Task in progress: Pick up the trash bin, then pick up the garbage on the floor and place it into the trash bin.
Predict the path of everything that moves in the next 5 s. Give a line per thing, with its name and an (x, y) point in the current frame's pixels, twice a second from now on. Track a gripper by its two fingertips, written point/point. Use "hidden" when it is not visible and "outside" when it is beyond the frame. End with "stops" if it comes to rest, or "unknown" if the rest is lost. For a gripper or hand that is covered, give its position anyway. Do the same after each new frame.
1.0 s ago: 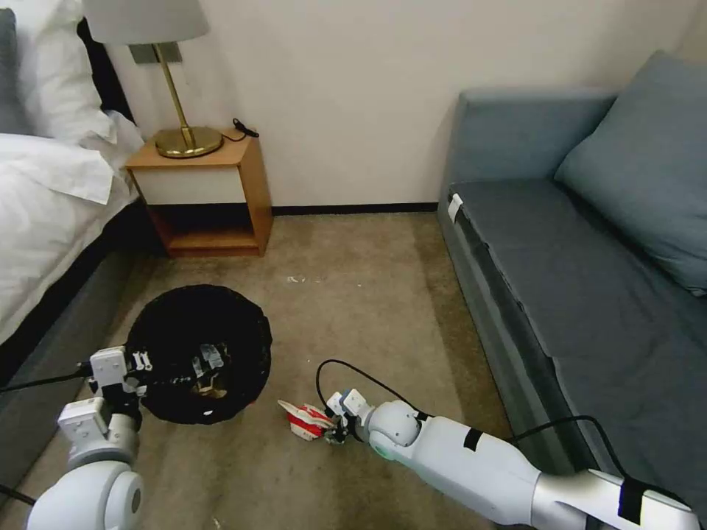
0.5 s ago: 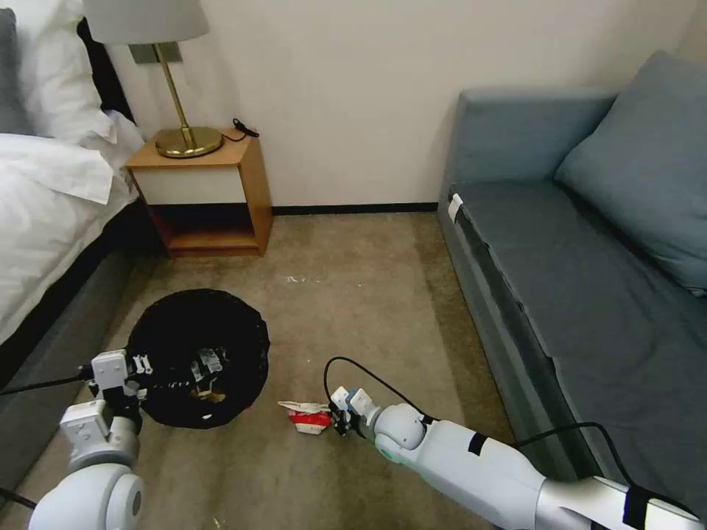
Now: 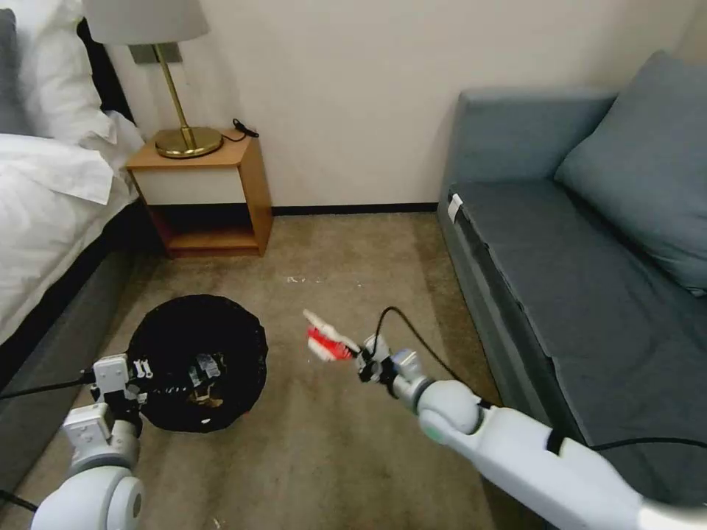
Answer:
trash bin with black liner: (198, 363) (207, 363) (215, 363) (218, 365) (214, 365) (204, 368) (179, 391) (180, 406) (168, 413) (141, 423) (114, 432)
red and white crumpled wrapper: (329, 340) (283, 348) (248, 359) (240, 374) (234, 369) (219, 373) (183, 409) (192, 423) hidden hidden hidden
robot's left gripper: (137, 345)/(141, 344) (141, 342)/(146, 341) (152, 342)/(157, 341) (156, 344)/(161, 343) (138, 350)/(142, 349) (135, 391)/(137, 388) (112, 415)/(114, 412) (115, 418)/(118, 415) (103, 409)/(118, 393) (63, 426)/(105, 384) (88, 327)/(151, 312)
robot's right gripper: (350, 343)/(350, 343) (298, 343)/(298, 343) (275, 361)/(275, 361) (264, 352)/(253, 368) (322, 276)/(287, 304) (412, 267)/(367, 290) (437, 293)/(388, 312) (438, 299)/(389, 319) (442, 296)/(392, 315) (436, 297)/(387, 317) (458, 294)/(405, 311)

